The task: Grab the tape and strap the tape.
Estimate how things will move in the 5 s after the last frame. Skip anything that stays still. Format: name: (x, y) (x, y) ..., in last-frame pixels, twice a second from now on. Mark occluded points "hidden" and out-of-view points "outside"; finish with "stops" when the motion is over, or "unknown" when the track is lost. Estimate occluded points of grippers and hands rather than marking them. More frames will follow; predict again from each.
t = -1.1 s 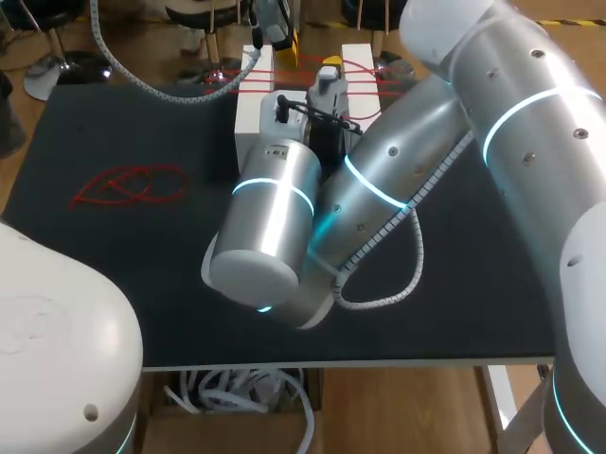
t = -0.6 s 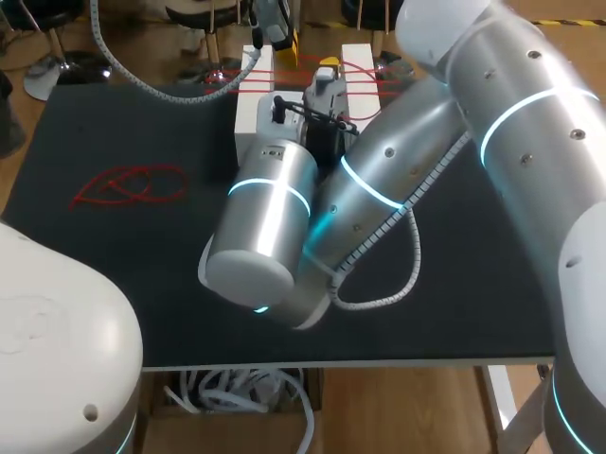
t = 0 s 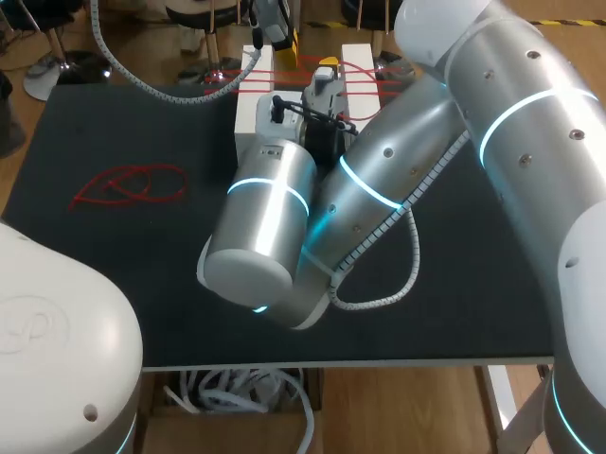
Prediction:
robot's right gripper: (333, 65) (337, 66) (330, 64) (325, 67) (315, 63) (318, 64) (320, 62) (325, 53) (326, 46) (324, 50) (321, 54)

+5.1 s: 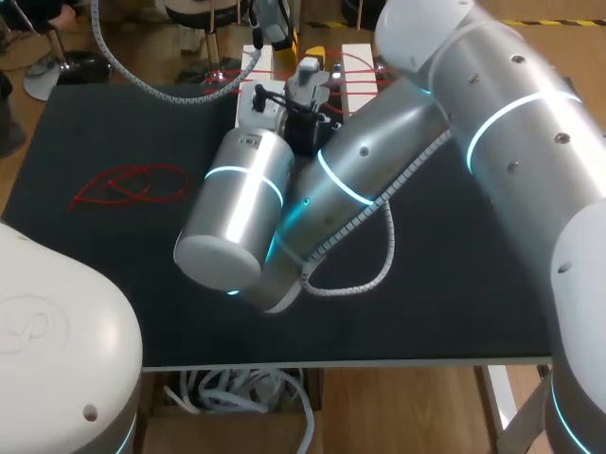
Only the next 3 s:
thin red strap: (340, 79) (339, 83) (337, 84) (334, 84) (337, 79) (320, 85) (242, 120)
robot's left gripper: (293, 55) (293, 55) (293, 55) (293, 55) (293, 55) (279, 64) (181, 102)
robot's right gripper: (320, 55) (318, 59) (313, 60) (307, 59) (315, 67) (341, 71) (347, 71)

